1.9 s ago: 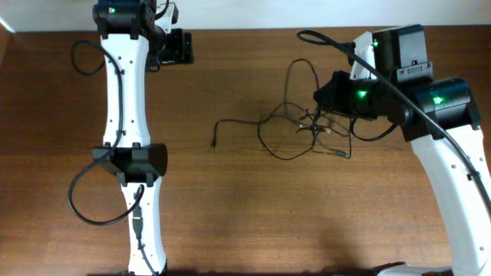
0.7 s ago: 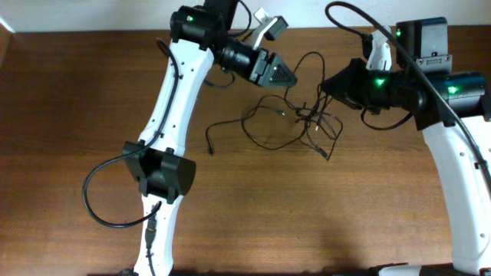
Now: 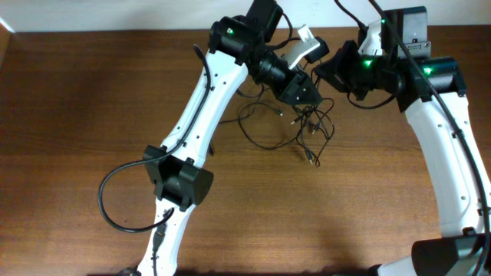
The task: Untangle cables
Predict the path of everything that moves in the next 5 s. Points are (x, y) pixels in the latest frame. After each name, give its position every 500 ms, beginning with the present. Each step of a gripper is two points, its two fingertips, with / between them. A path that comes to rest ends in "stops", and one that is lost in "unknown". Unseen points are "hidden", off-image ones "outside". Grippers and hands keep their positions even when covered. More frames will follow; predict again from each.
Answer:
long thin black cable: (269, 126) (259, 126) (249, 125) (241, 122) (232, 119) (229, 116) (229, 113) (225, 101) (220, 92) (217, 96) (213, 107)
black USB cable: (313, 112) (295, 118) (285, 113) (302, 122) (319, 131) (313, 141) (291, 151) (282, 153) stops
looped black cable: (298, 126) (285, 129) (275, 127) (280, 125) (285, 122) (283, 124) (276, 128) (273, 130) stops
robot's left gripper: (316, 92)/(322, 101) (291, 89)/(291, 89) (296, 84)/(296, 84) (213, 57)/(213, 57) (128, 55)/(128, 55) (139, 62)/(139, 62) (145, 3)/(145, 3) outside outside outside outside
robot's right gripper: (317, 70)/(317, 70) (317, 67)/(341, 88) (290, 60)/(304, 73) (327, 92)/(327, 92) (401, 119)/(401, 119) (380, 115)/(393, 121) (332, 81)/(368, 87) (291, 81)/(318, 94) (251, 108)/(271, 119) (232, 133)/(241, 138) (247, 123)/(260, 124)

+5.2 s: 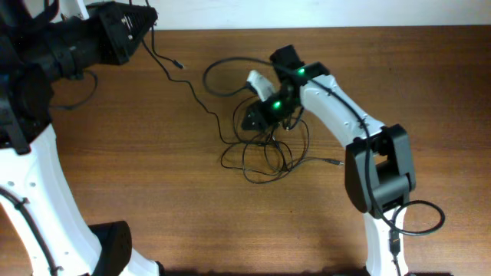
long thin black cable: (210, 113) (173, 101) (167, 125) (157, 130) (157, 130) (157, 132) (157, 129) (164, 100) (67, 97) (27, 157) (30, 167)
looped black cable: (270, 132) (270, 132) (270, 132) (270, 132) (270, 132) (270, 132) (263, 132) (255, 133) stops
robot's left gripper: (151, 14)/(151, 14) outside (43, 58)/(43, 58) (55, 105)/(92, 83) (183, 114)/(207, 107) (200, 129)/(210, 122) (185, 132)/(185, 132) (171, 34)/(171, 34) outside outside outside
robot's right gripper: (242, 127)/(254, 121) (218, 137)/(225, 128) (272, 105)/(287, 106) (283, 113)/(299, 114) (296, 113)/(314, 114) stops

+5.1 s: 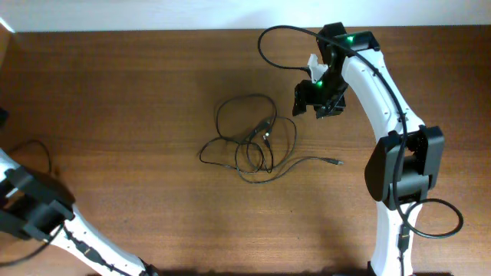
long thin black cable: (31, 169) (33, 182) (35, 189) stops
black USB cable: (270, 154) (270, 154) (270, 154) (270, 146) (272, 105) (274, 64) (254, 32) (237, 24) (197, 21) (92, 56) (64, 80)
looped black cable: (255, 133) (255, 133) (255, 133) (257, 131) (269, 121) (281, 111) (268, 93) (262, 100) (267, 104) (271, 105) (273, 107)
robot's left gripper: outside (1, 86)/(39, 51) (184, 81)/(220, 87) (233, 141)/(244, 145) (240, 129)/(240, 129) (260, 26)/(260, 26) outside outside outside (15, 1)/(15, 1) outside
robot's right gripper: (295, 113)/(316, 115) (299, 104)/(321, 106) (354, 92)/(385, 99) (354, 93)/(385, 99) (354, 93)/(385, 99) (354, 92)/(385, 98) (321, 89)/(348, 95) (283, 86)/(296, 91) (308, 92)/(309, 92) (315, 101)/(315, 101) (315, 104)/(315, 104)

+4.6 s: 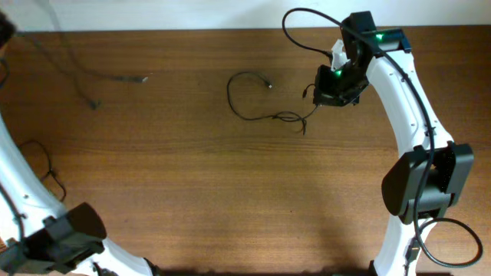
black USB cable: (71, 63) (63, 84) (57, 92) stops
looped black cable: (272, 106) (273, 107) (276, 114) (280, 124) (281, 127) (281, 127) (278, 129) (204, 80) (136, 56) (104, 73) (103, 72)
robot's left gripper: outside (7, 100)/(7, 100) (26, 146)/(49, 116) (104, 61)/(142, 49) (249, 116)/(275, 117) (268, 129)/(286, 131) (270, 130)/(279, 132) (233, 81)/(233, 81) (56, 20)/(56, 20) (66, 77)/(95, 58) (0, 57)/(42, 25)
robot's right gripper: (315, 101)/(315, 101) (315, 105)/(315, 105) (315, 105)/(315, 105) (298, 103)/(326, 110) (352, 91)/(385, 107) (352, 98)/(386, 112) (352, 98)/(386, 112) (352, 99)/(386, 113) (352, 100)/(386, 115) (352, 101)/(386, 115) (360, 103)/(393, 115)

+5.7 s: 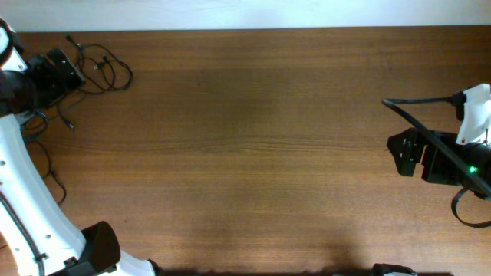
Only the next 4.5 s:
robot's left gripper: (37, 108)/(78, 76) (38, 109)/(79, 77) (38, 108)/(79, 77) (38, 108)/(79, 77) (38, 108)/(79, 77) (77, 118)/(121, 96) (118, 169)/(155, 157) (125, 175)/(161, 164) stops
robot's right gripper: (390, 142)/(439, 148) (383, 127)/(434, 120) (353, 164)/(395, 159) (351, 168)/(391, 165) stops

